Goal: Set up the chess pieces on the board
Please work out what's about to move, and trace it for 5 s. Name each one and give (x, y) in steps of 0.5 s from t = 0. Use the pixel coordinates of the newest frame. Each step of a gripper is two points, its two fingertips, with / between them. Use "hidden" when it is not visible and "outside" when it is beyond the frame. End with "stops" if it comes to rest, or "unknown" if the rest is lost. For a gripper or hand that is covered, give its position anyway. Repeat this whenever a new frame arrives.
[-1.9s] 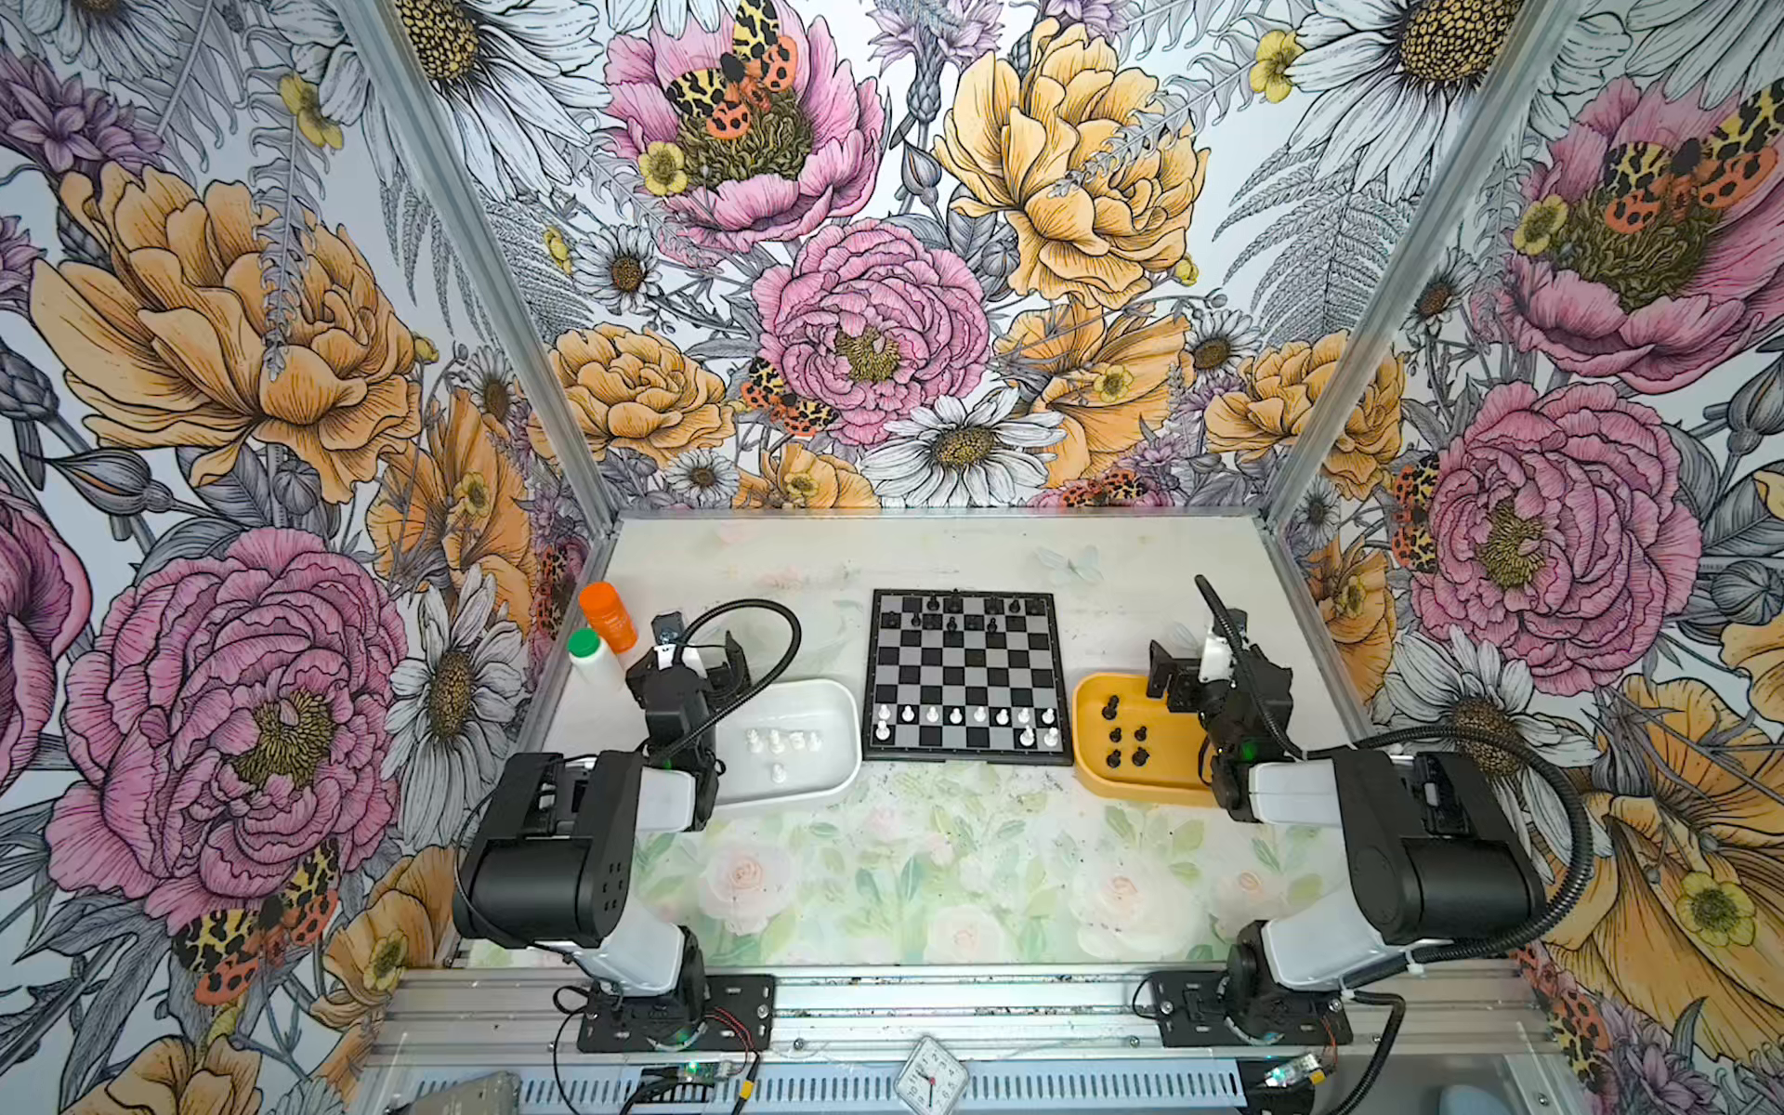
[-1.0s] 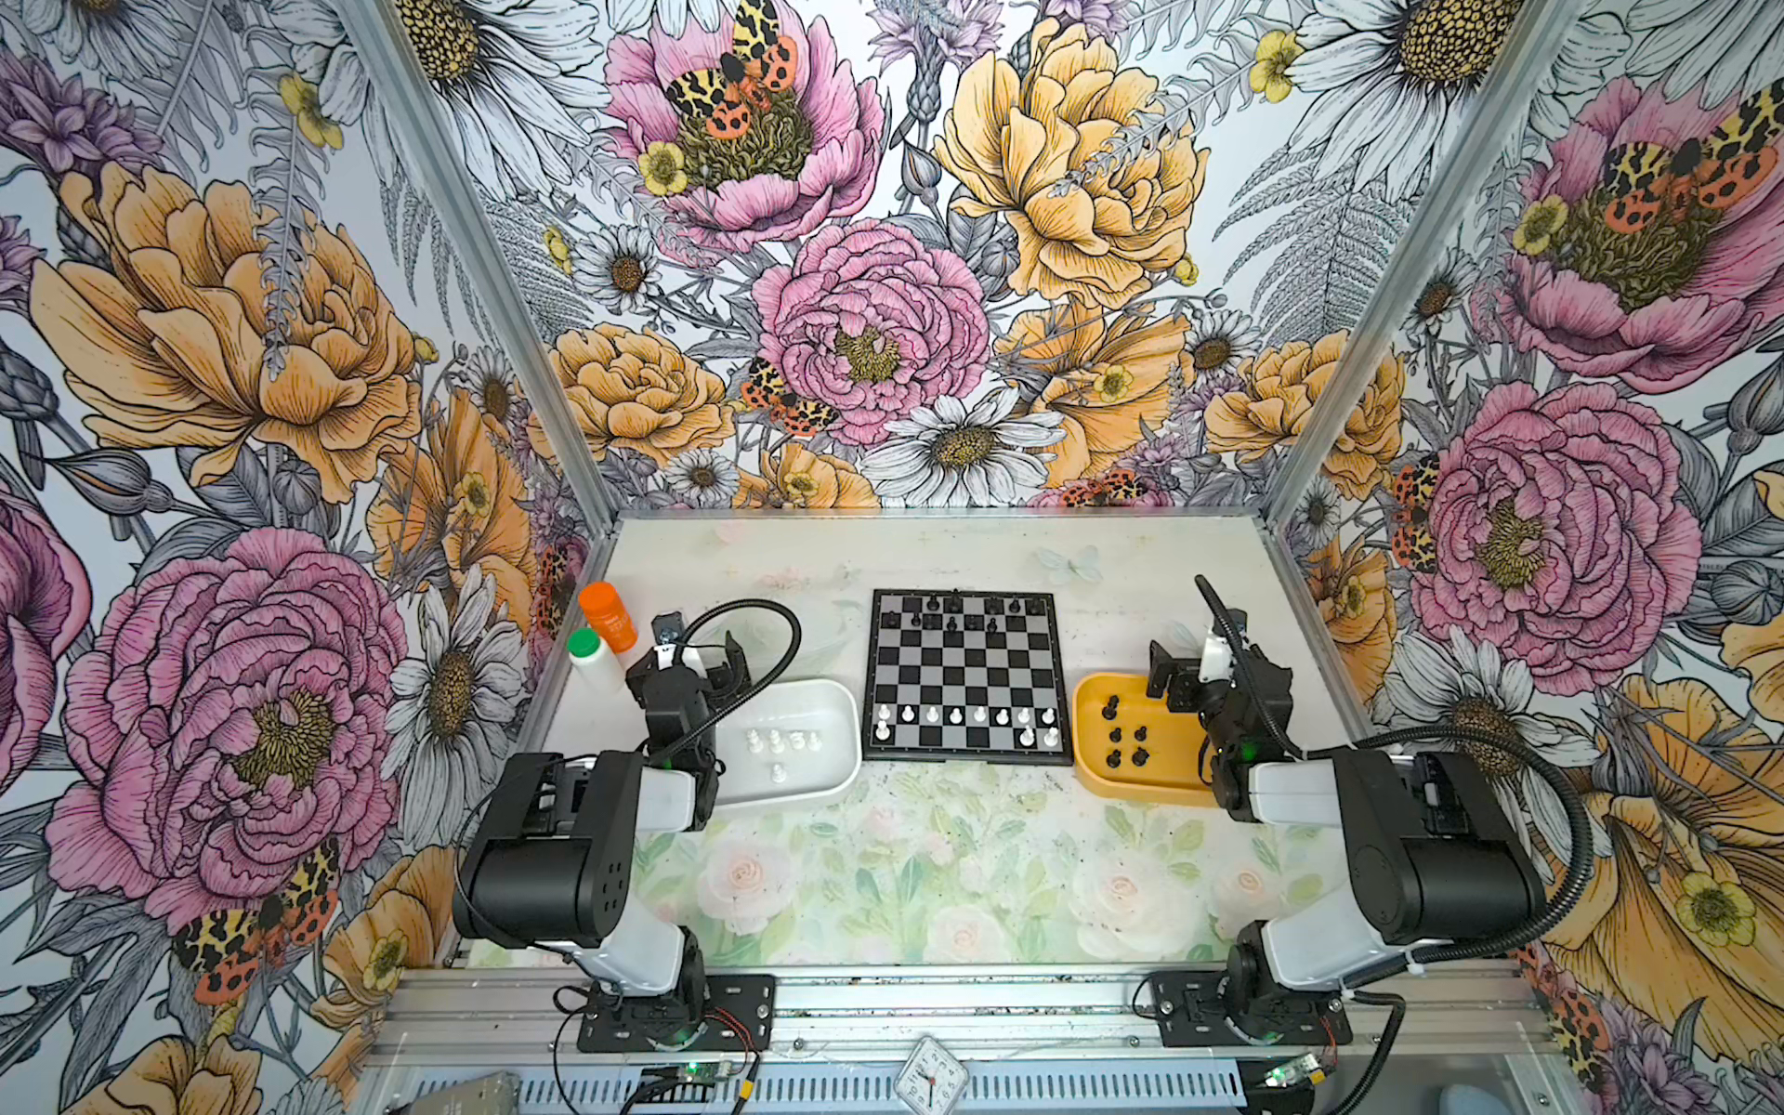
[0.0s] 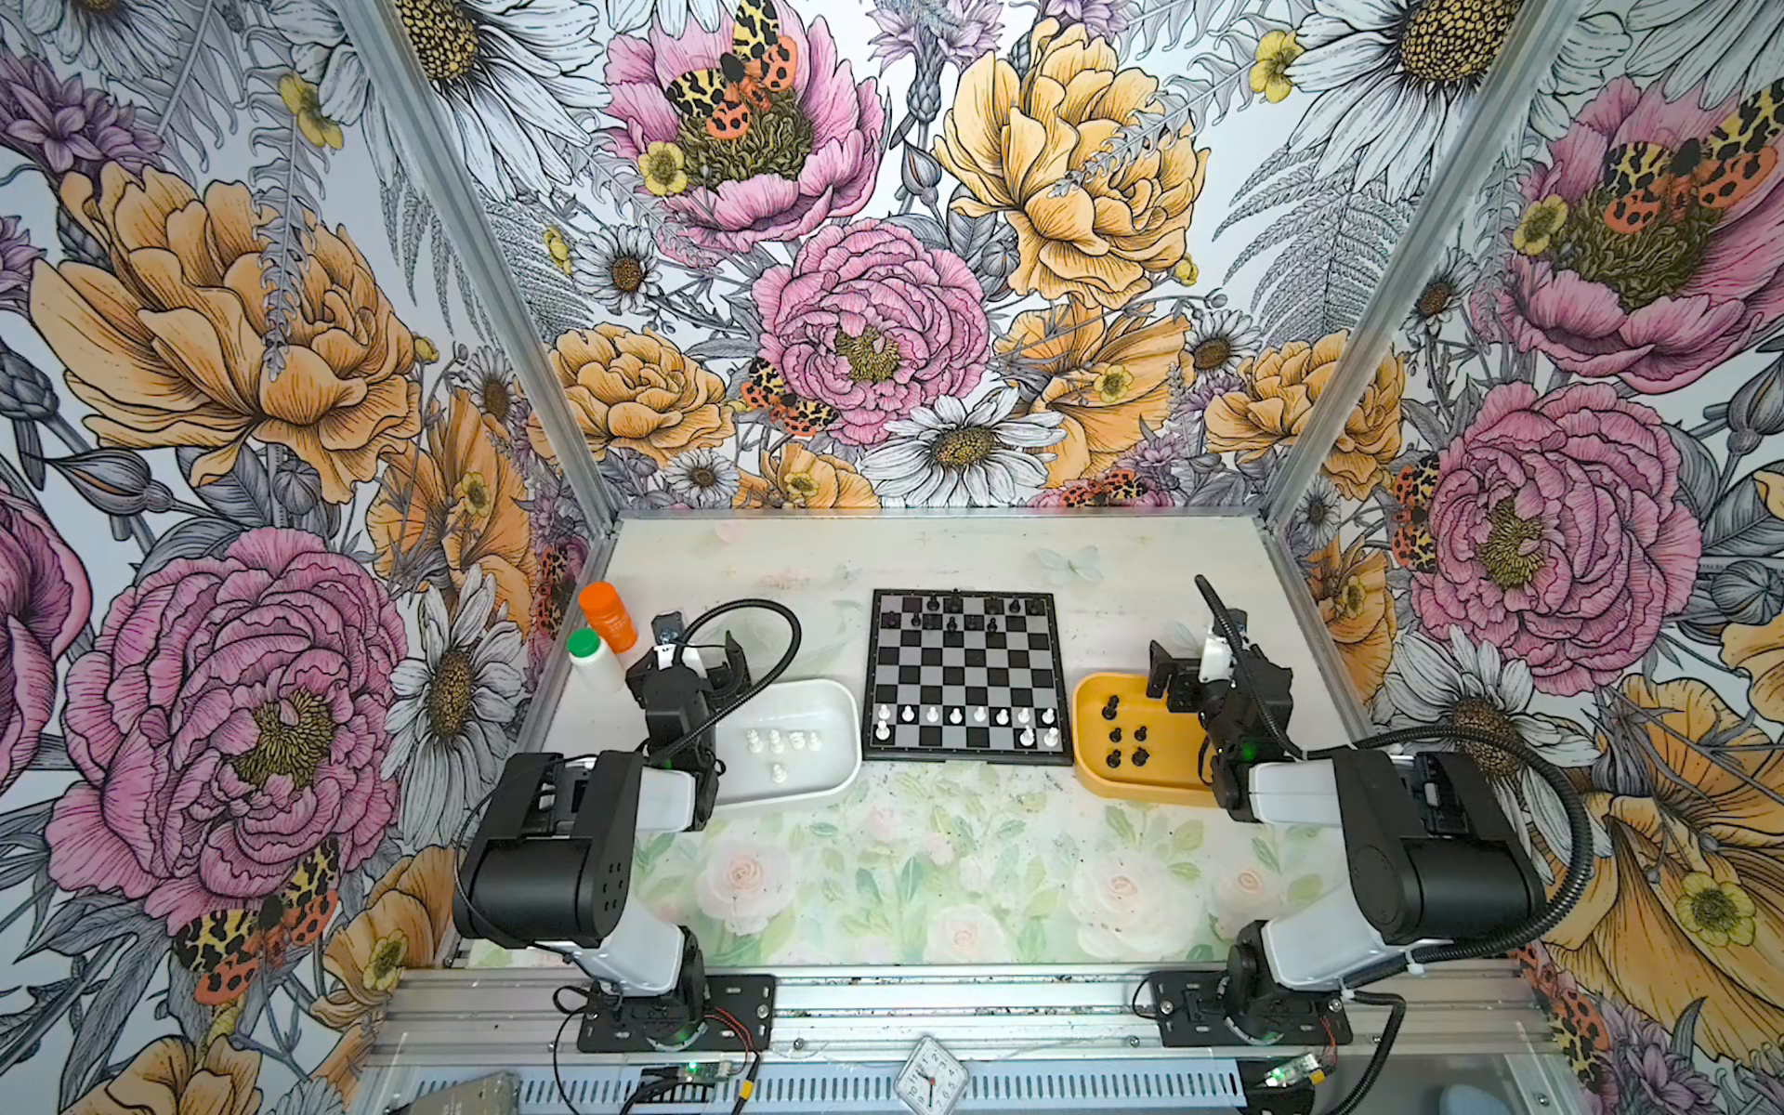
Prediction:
left gripper: (691, 649)/(733, 636) (691, 590)/(733, 583) (699, 570)/(739, 565) (735, 638)/(772, 643) (794, 624)/(827, 634) (853, 577)/(875, 595) (880, 559)/(895, 583) stops
right gripper: (1154, 644)/(1193, 652) (1183, 602)/(1208, 575) (1149, 630)/(1161, 590) (1094, 660)/(1096, 616) (1106, 691)/(1109, 652) (1112, 709)/(1121, 681) (1103, 707)/(1118, 692) stops

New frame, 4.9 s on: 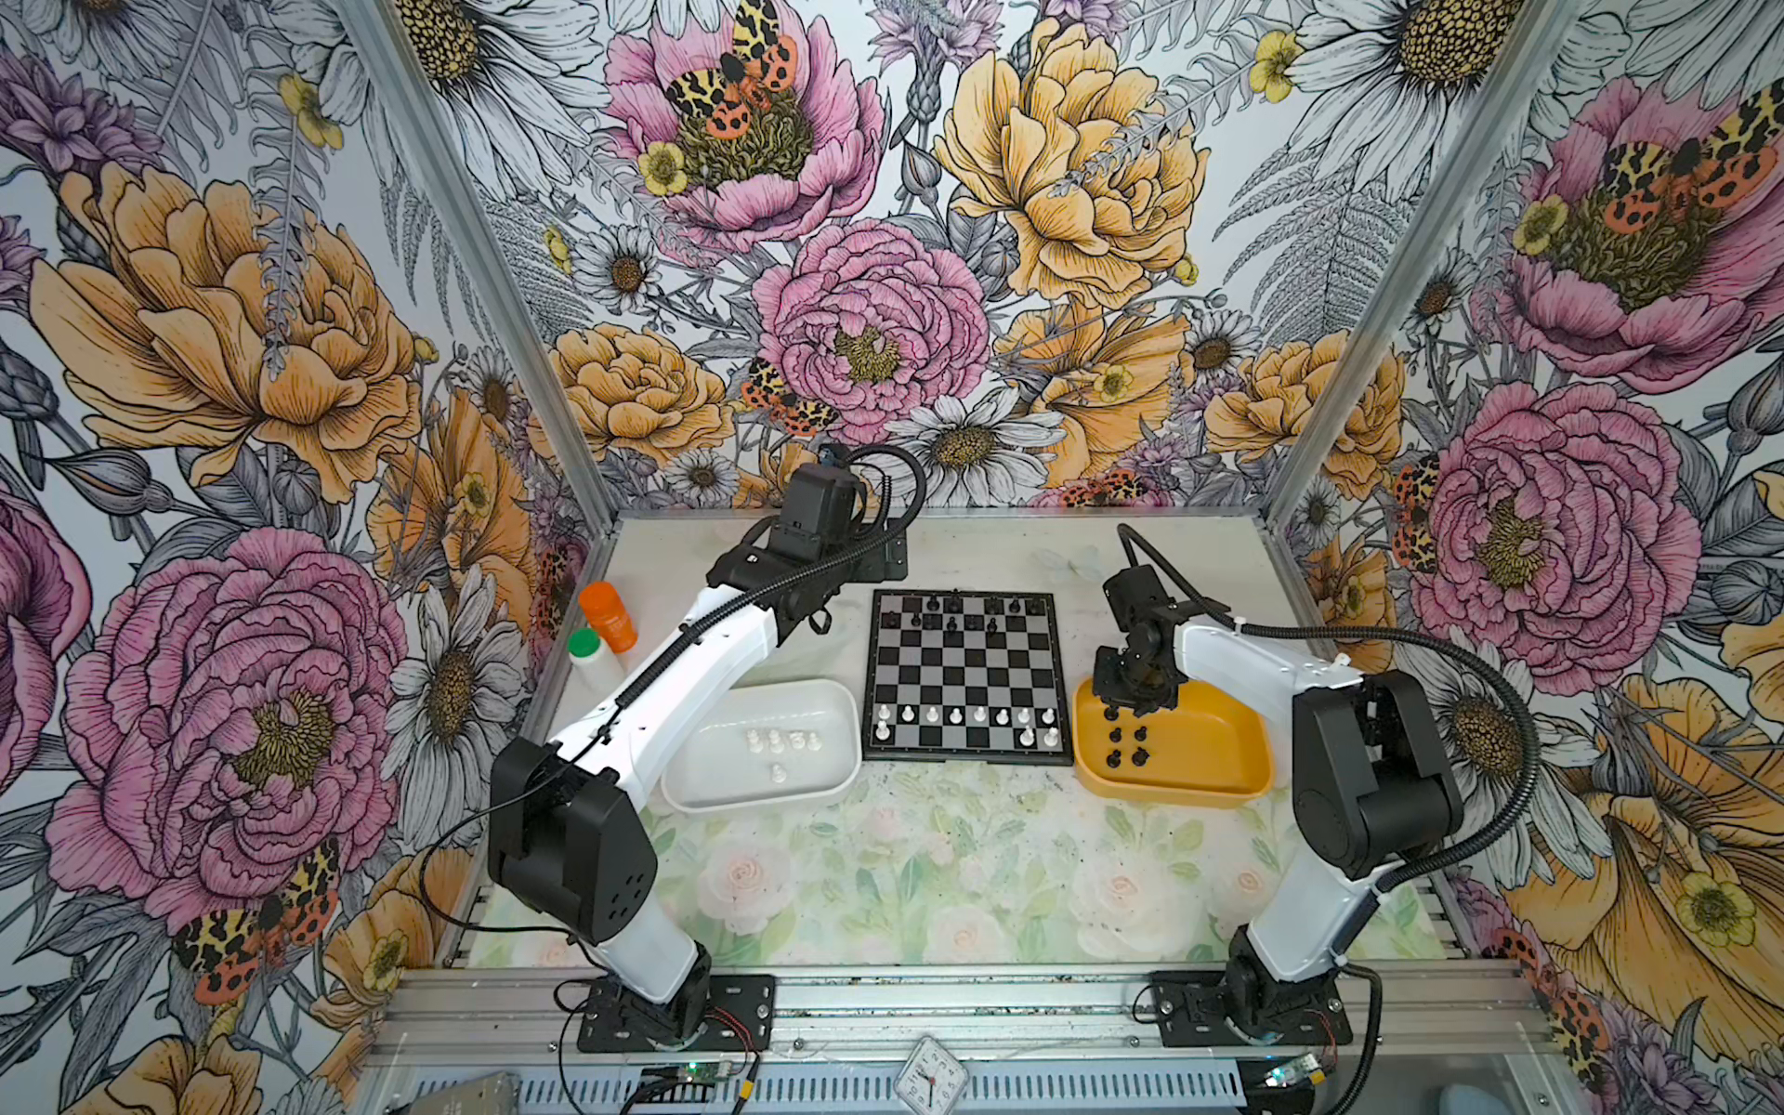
tall black chess piece: (1109, 708) (1112, 707) (1112, 694) (1104, 658) (1070, 604) (1023, 586) (987, 588) (974, 594) stops
left gripper: (889, 549)/(903, 574) (889, 549)/(903, 574) (886, 547)/(901, 572) (880, 545)/(897, 570) (866, 540)/(883, 565) (848, 534)/(865, 559) (835, 531)/(852, 556) (823, 531)/(839, 556) stops
right gripper: (1101, 705)/(1118, 700) (1101, 704)/(1118, 699) (1103, 689)/(1120, 685) (1096, 652)/(1113, 649) (1062, 598)/(1079, 595) (1014, 580)/(1031, 578) (979, 582)/(996, 579) (966, 588)/(983, 586) stops

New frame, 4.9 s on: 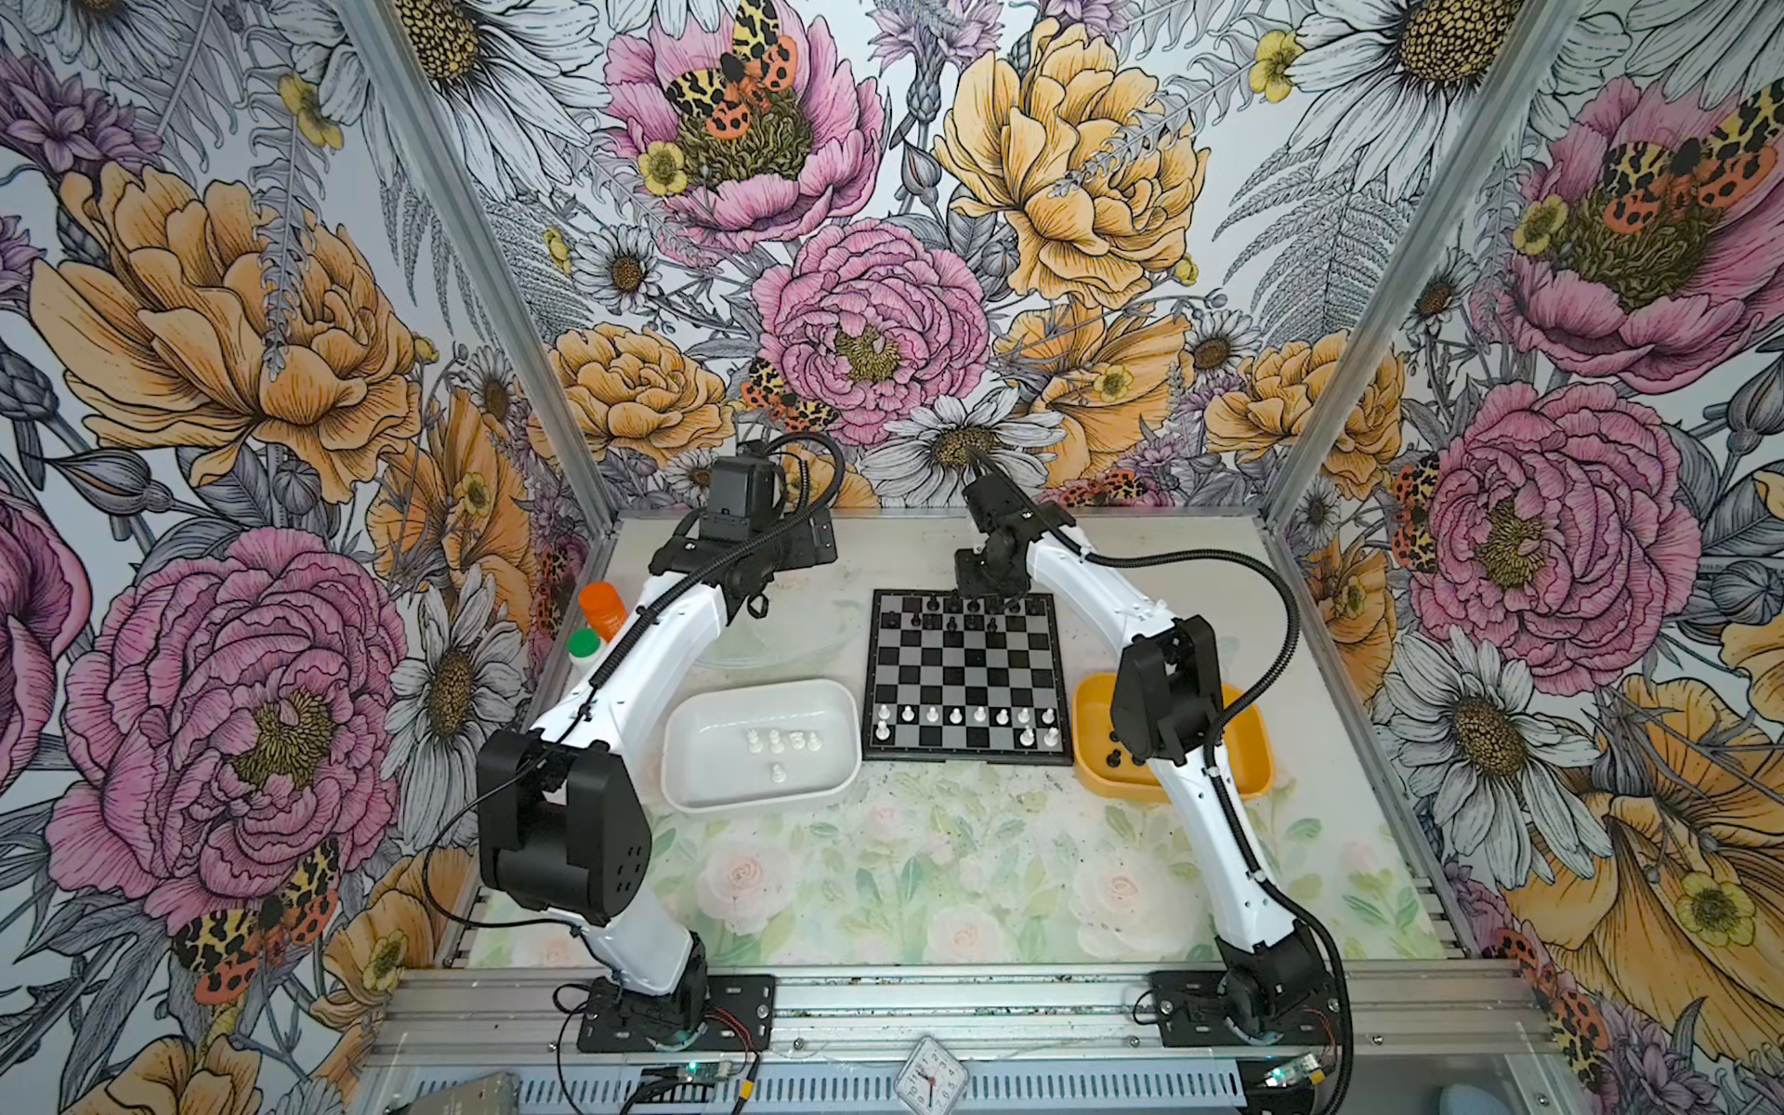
left gripper: (817, 532)/(833, 557) (834, 541)/(851, 568) (882, 576)/(898, 602) (947, 618)/(957, 643) (965, 619)/(974, 644) (967, 606)/(975, 632) (962, 598)/(973, 623) (956, 595)/(967, 620) stops
right gripper: (962, 597)/(984, 594) (993, 595)/(1014, 592) (1048, 634)/(1068, 631) (1108, 708)/(1127, 704) (1123, 735)/(1143, 729) stops

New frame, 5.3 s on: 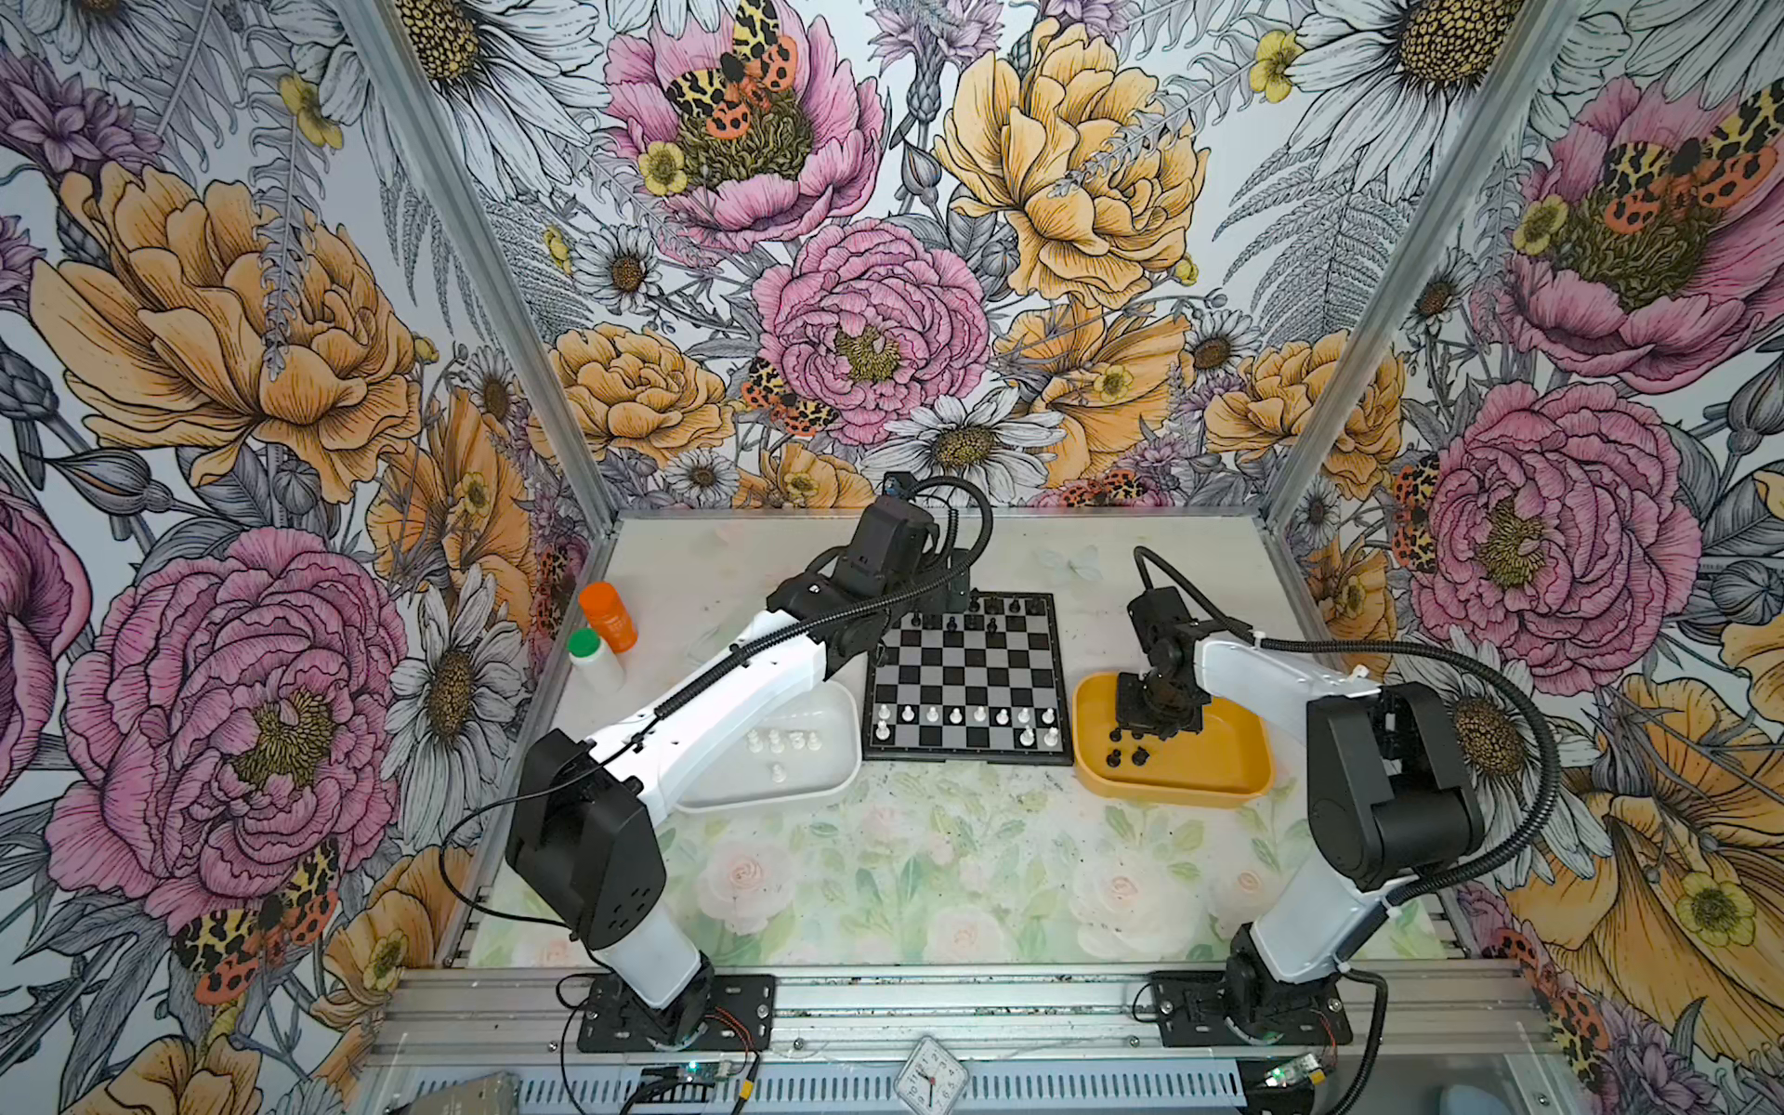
small black chess piece: (1140, 733) (1140, 713) (1138, 667) (1117, 624) (1059, 614) (1024, 616) stops
left gripper: (953, 583)/(964, 608) (949, 582)/(960, 607) (948, 585)/(957, 611) (964, 608)/(967, 638) (940, 621)/(940, 652) (928, 628)/(930, 659) (911, 619)/(911, 649) (900, 616)/(900, 647) (895, 613)/(895, 644) (895, 611)/(895, 642) (934, 633)/(934, 663)
right gripper: (1129, 730)/(1146, 728) (1132, 710)/(1146, 707) (1130, 665)/(1144, 662) (1108, 622)/(1125, 619) (1051, 611)/(1068, 608) (1016, 613)/(1033, 610) (1009, 610)/(1026, 608) (1009, 616)/(1026, 613) (1006, 616)/(1026, 613) (1006, 604)/(1026, 602) (1040, 585)/(1059, 583)

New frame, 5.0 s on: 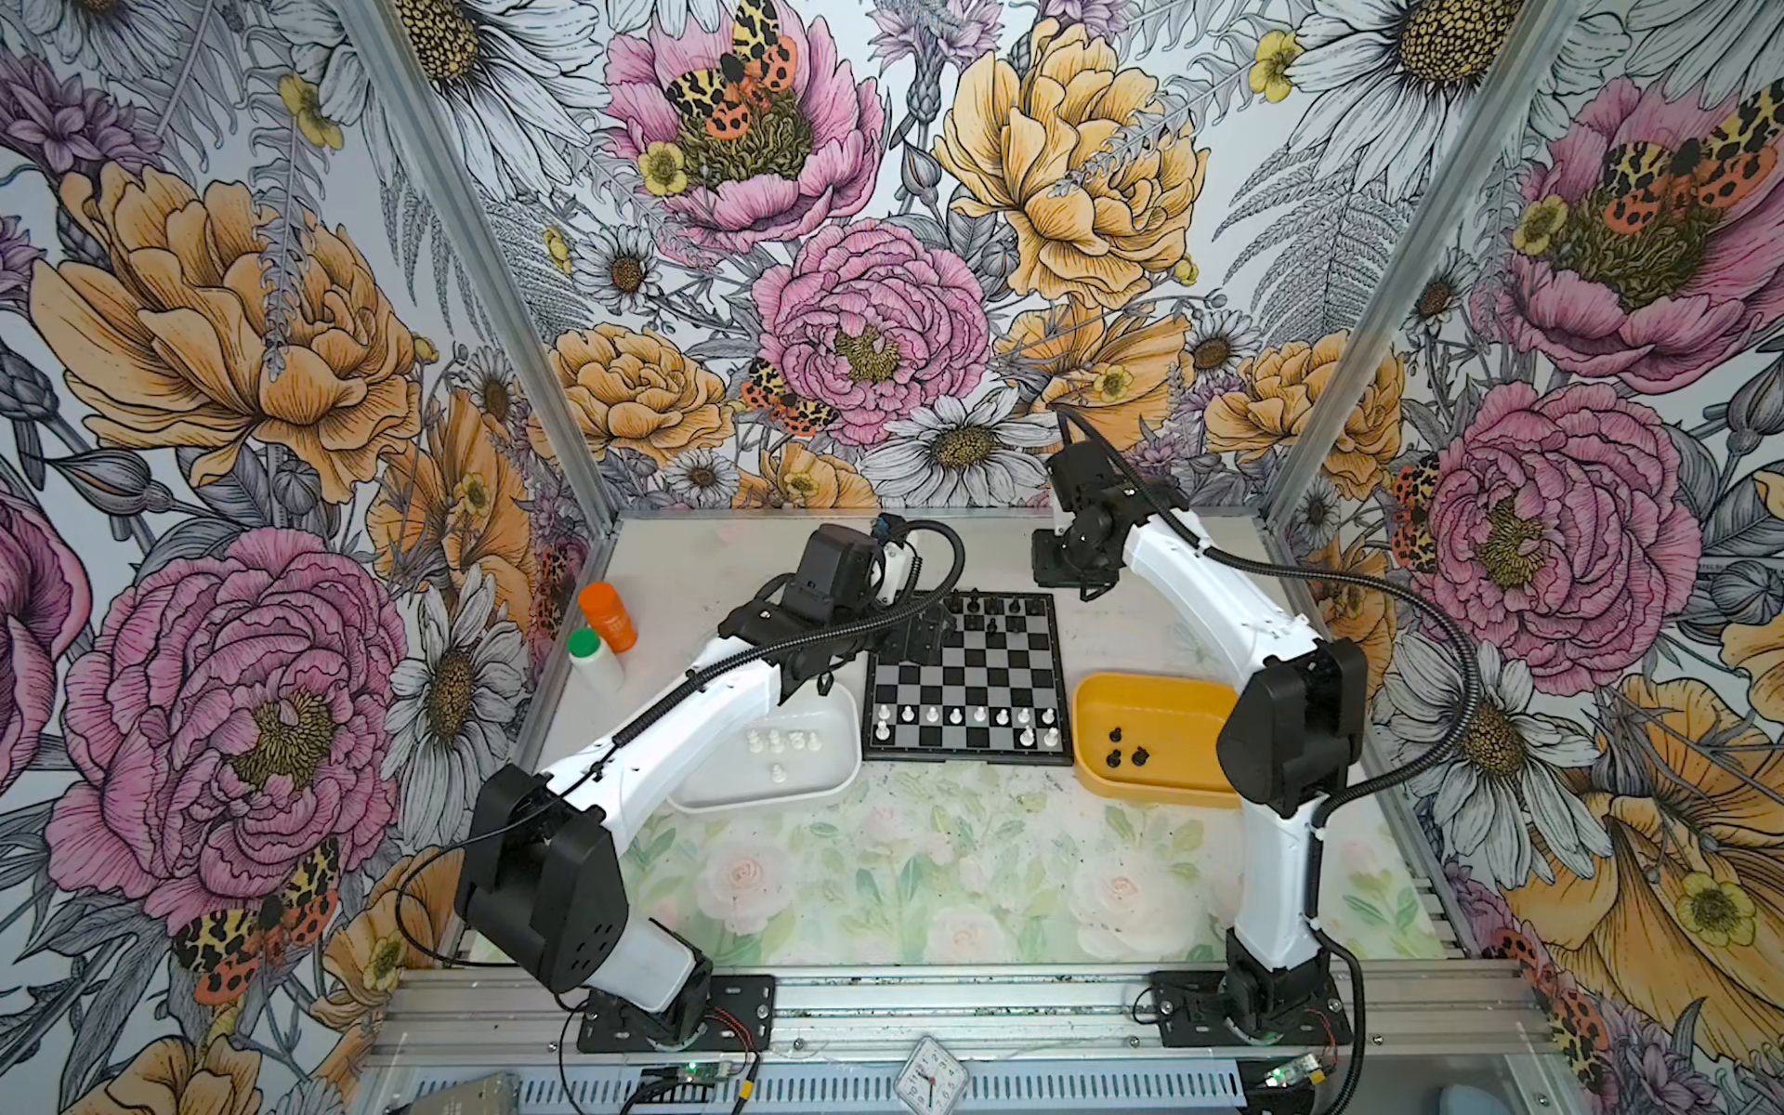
left gripper: (934, 633)/(934, 663) (980, 695)/(976, 728) (995, 716)/(990, 750) (984, 705)/(978, 739) (978, 691)/(976, 725) stops
right gripper: (1040, 585)/(1059, 583) (1084, 692)/(1103, 687) (1109, 736)/(1129, 730) (1101, 736)/(1121, 733) (1104, 728)/(1123, 725) (1104, 728)/(1123, 725) (1104, 728)/(1123, 725) (1105, 729)/(1123, 726) (1107, 733)/(1123, 730) (1107, 733)/(1123, 730) (1107, 700)/(1123, 697)

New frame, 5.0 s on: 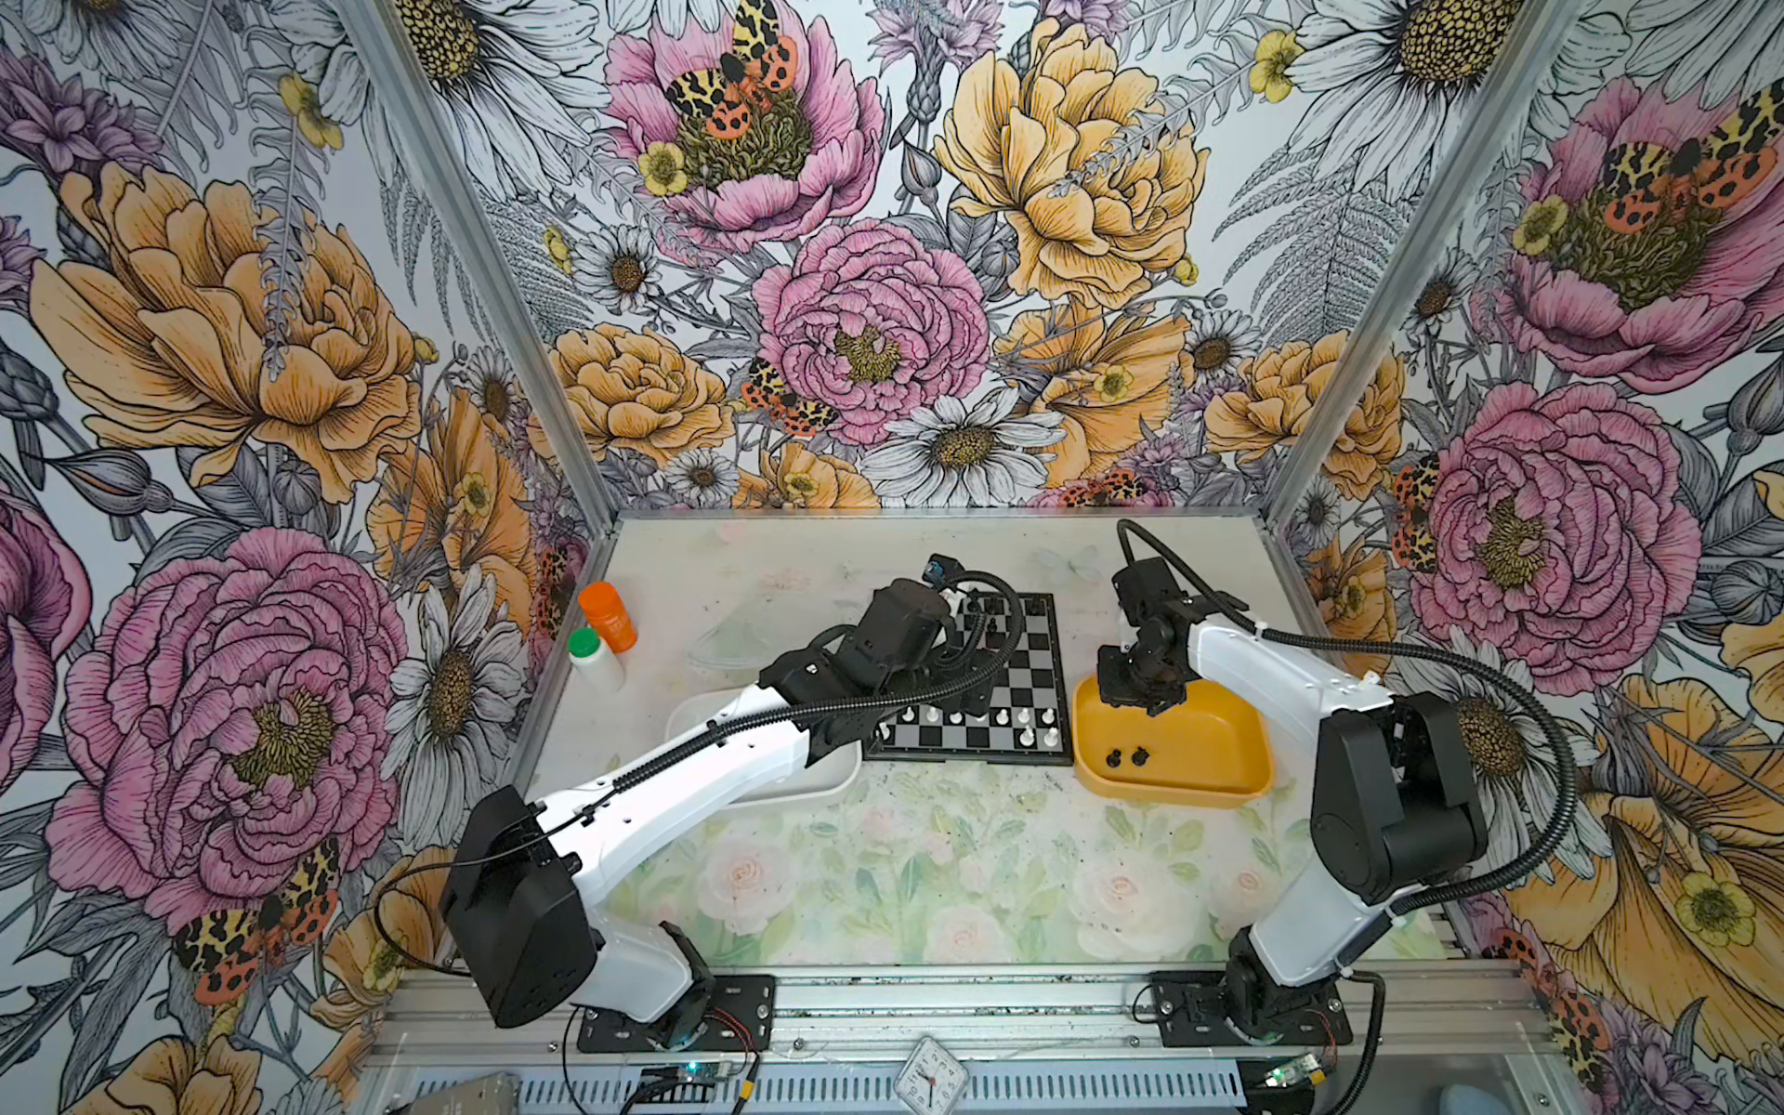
black chess piece: (1115, 700) (1107, 636) (1065, 622) (1043, 611) stops
left gripper: (976, 677)/(973, 711) (964, 633)/(964, 663) (933, 607)/(931, 640) (911, 591)/(908, 625) (897, 585)/(894, 618) (895, 583)/(892, 616) (897, 589)/(894, 622) (909, 621)/(906, 654) (921, 653)/(918, 686) (936, 671)/(933, 704) (954, 668)/(951, 702)
right gripper: (1107, 700)/(1123, 697) (1098, 636)/(1115, 633) (1056, 622)/(1073, 619) (1034, 611)/(1051, 608) (1028, 606)/(1045, 603) (1025, 609)/(1043, 607) (1029, 612)/(1051, 609) (1056, 650)/(1078, 646) (1084, 688)/(1104, 683) (1101, 717)/(1121, 712) (1101, 733)/(1121, 729)

